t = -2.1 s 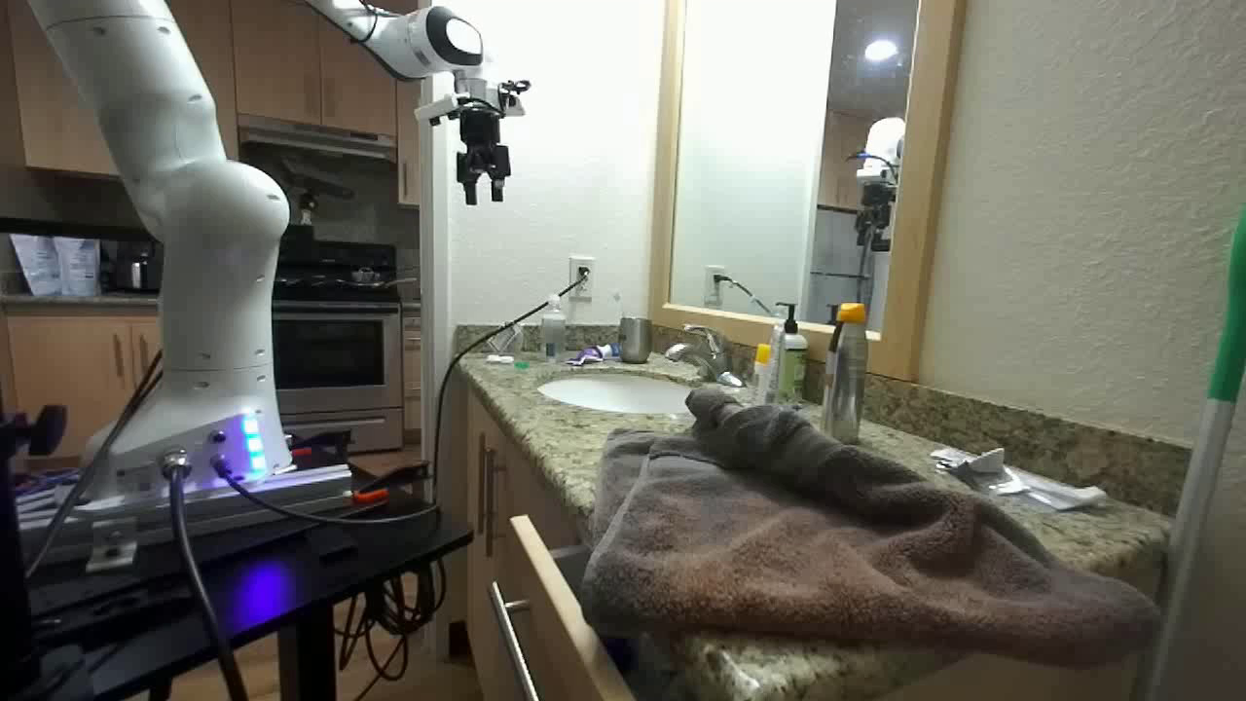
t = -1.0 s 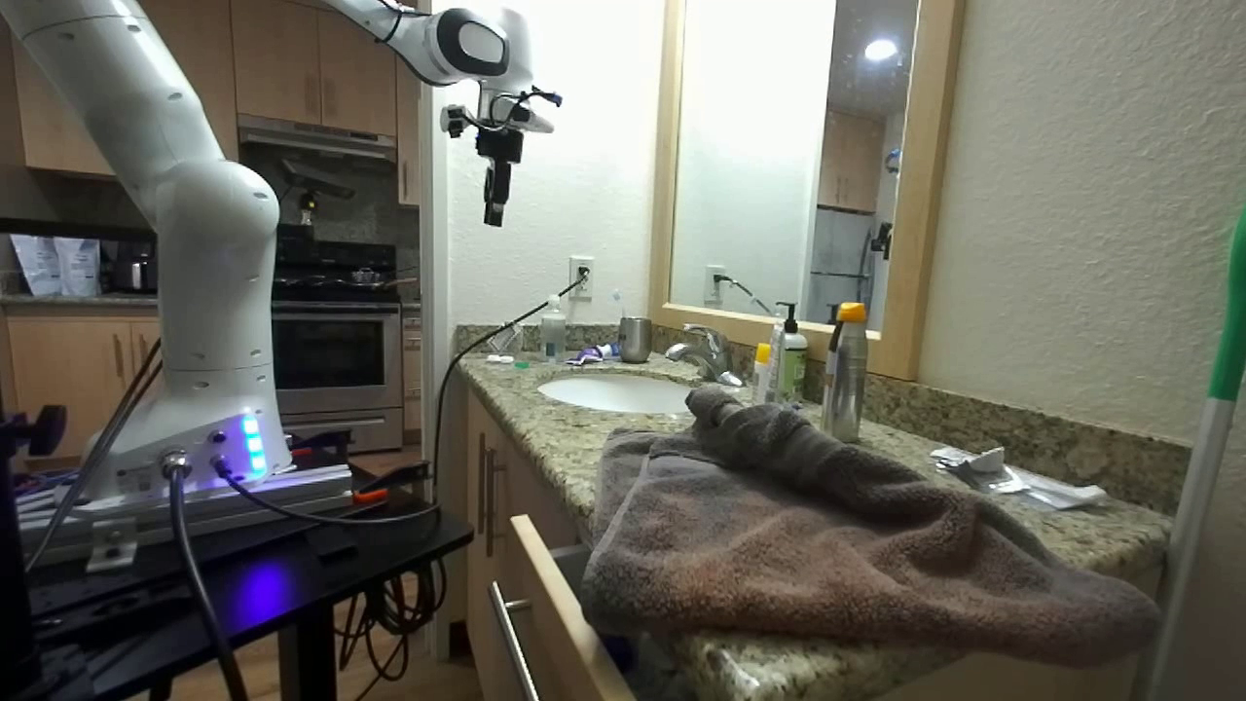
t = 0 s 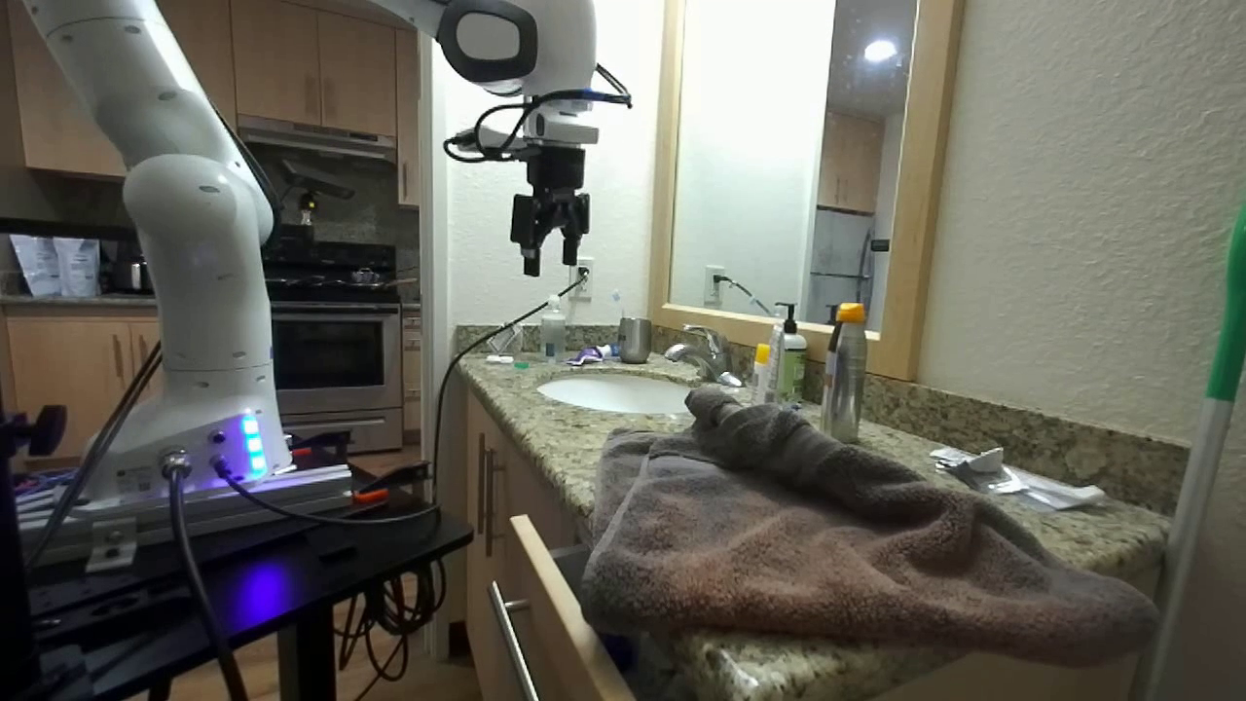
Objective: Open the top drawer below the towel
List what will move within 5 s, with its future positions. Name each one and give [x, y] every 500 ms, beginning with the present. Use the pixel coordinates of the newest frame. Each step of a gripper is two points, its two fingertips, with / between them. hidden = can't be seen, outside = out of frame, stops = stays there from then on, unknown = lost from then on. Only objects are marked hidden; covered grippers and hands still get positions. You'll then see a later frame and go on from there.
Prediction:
wooden drawer with metal handle: [567, 625] [567, 625] [567, 625] [567, 625] [567, 625] [567, 625] [567, 625] [567, 625] [577, 627] [587, 629] [600, 630]
gripper: [535, 275]/[568, 265] [538, 278]/[571, 269] [529, 327]/[584, 320] [473, 418]/[553, 423] [479, 432]/[558, 439] [456, 467]/[544, 469] [376, 569]/[488, 572] [371, 606]/[482, 614] [408, 620]/[512, 612] [421, 627]/[527, 616] [452, 641]/[560, 619]

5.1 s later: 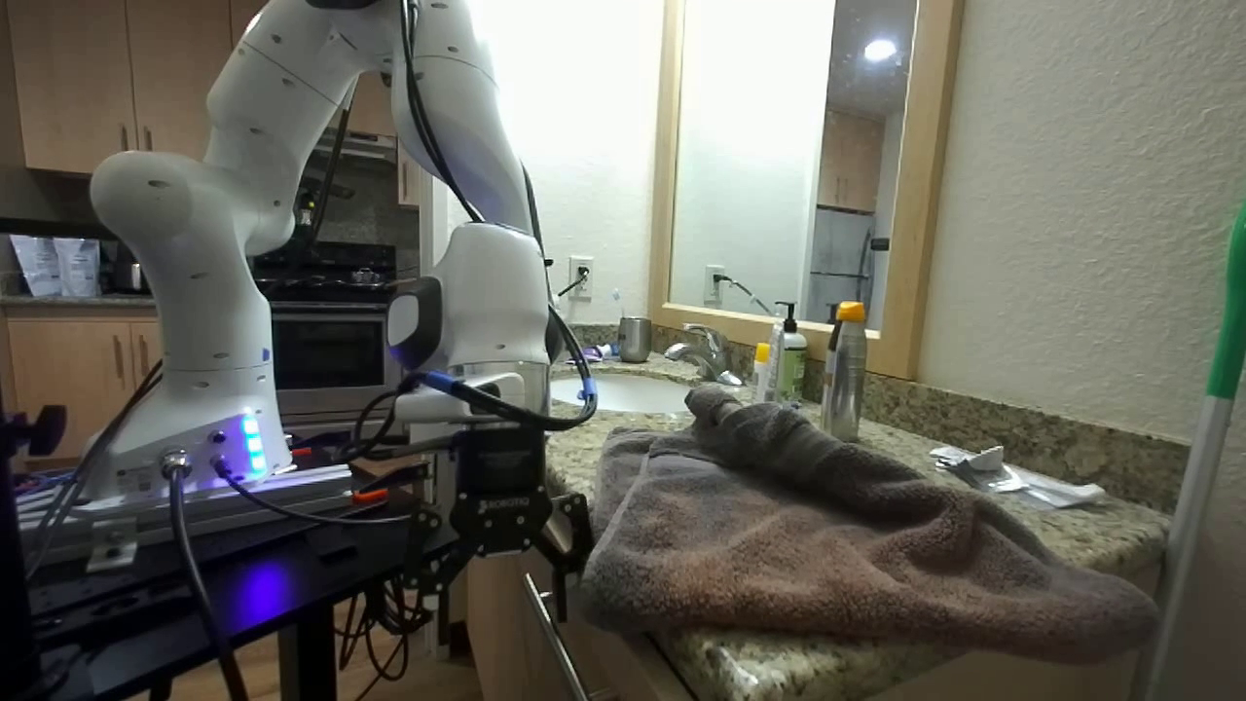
wooden drawer with metal handle: [604, 631] [604, 631] [604, 631] [598, 631] [575, 628] stops
gripper: [450, 641]/[556, 620] [449, 643]/[554, 622] [446, 643]/[548, 621] [445, 652]/[545, 624] [402, 689]/[513, 658] outside outside outside outside outside [398, 562]/[511, 529]

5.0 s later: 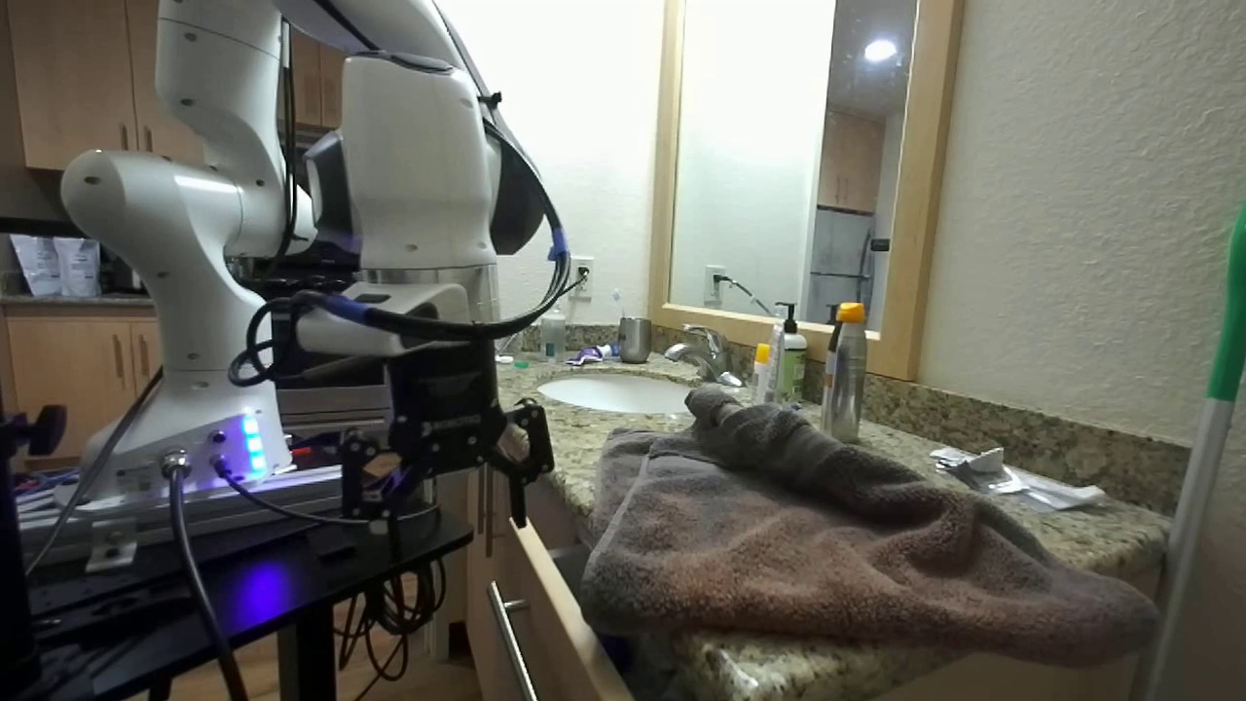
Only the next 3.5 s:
wooden drawer with metal handle: [567, 625] [567, 625] [567, 625] [565, 625] [543, 631] [512, 632] [482, 634] [461, 635]
gripper: [398, 562]/[511, 529] [408, 568]/[517, 539] [466, 573]/[565, 543] [466, 609]/[566, 581] [417, 647]/[527, 626] [318, 681]/[453, 672] [156, 696]/[343, 692] [89, 526]/[326, 507]

